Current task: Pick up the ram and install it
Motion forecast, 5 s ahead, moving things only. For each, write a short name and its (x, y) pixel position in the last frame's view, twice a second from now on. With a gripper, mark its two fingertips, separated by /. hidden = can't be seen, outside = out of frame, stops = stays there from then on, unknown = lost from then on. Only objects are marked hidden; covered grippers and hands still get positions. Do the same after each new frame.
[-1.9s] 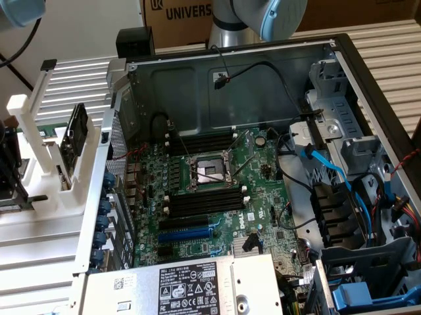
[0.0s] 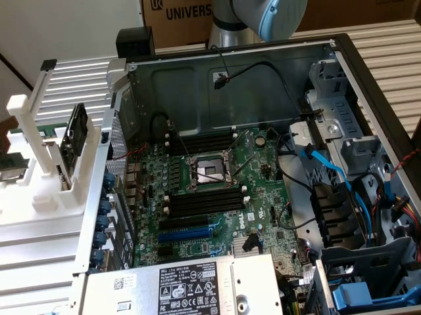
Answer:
green RAM stick: (0, 166) (0, 156) (0, 147) (0, 144) (0, 141) (0, 129) (0, 114) (0, 99) (0, 84) (12, 75) (28, 68)
black two-finger gripper: outside outside outside outside outside outside outside outside (3, 77)/(3, 73) (20, 68)/(20, 64) (38, 61)/(39, 57)

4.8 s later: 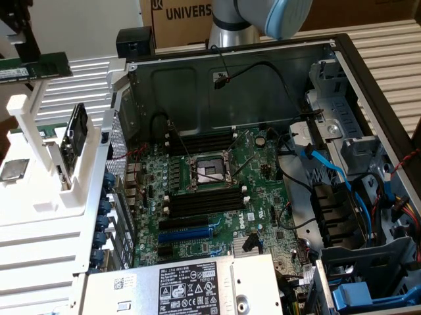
green RAM stick: (20, 70) (40, 65) (60, 61) (79, 58) (97, 56) (113, 54) (129, 54) (145, 56) (161, 58) (177, 60) (186, 68)
black two-finger gripper: (30, 63)/(31, 59) (50, 58)/(51, 54) (70, 54)/(71, 50) (90, 52)/(91, 48) (108, 49)/(109, 45) (125, 47)/(126, 43) (141, 48)/(142, 44) (158, 50)/(158, 46) (174, 53)/(174, 49) (190, 55)/(190, 51) (199, 63)/(199, 59)

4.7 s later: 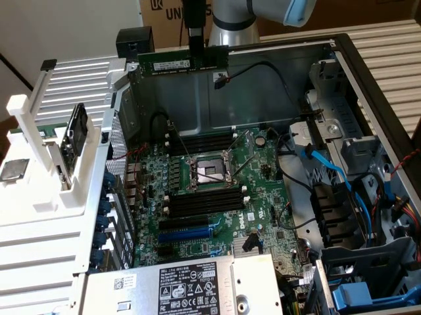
green RAM stick: (184, 61) (187, 72) (191, 83) (195, 93) (199, 101) (203, 107) (205, 111) (205, 117) (206, 134) (206, 147) (207, 154)
black two-finger gripper: (197, 56)/(197, 53) (200, 67)/(200, 64) (204, 78)/(204, 75) (208, 89)/(208, 86) (212, 97)/(212, 94) (216, 103)/(216, 99) (217, 106)/(217, 102) (217, 112)/(217, 109) (218, 129)/(218, 125) (219, 142)/(219, 138) (219, 150)/(219, 146)

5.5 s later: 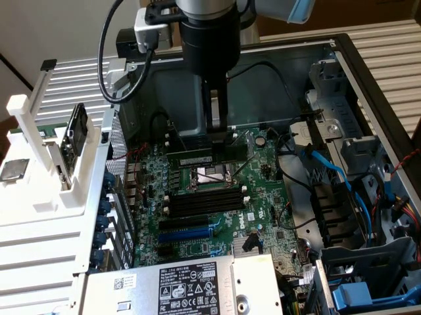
green RAM stick: (207, 157) (207, 162) (207, 164) (207, 167) (206, 170) (205, 175) (205, 181) (205, 185) (206, 187) stops
black two-finger gripper: (219, 153)/(219, 149) (218, 158)/(218, 154) (218, 161)/(218, 157) (217, 164)/(217, 160) (217, 167)/(217, 163) (217, 172)/(217, 168) (216, 177)/(216, 173) (216, 181)/(216, 177) (216, 184)/(216, 180) stops

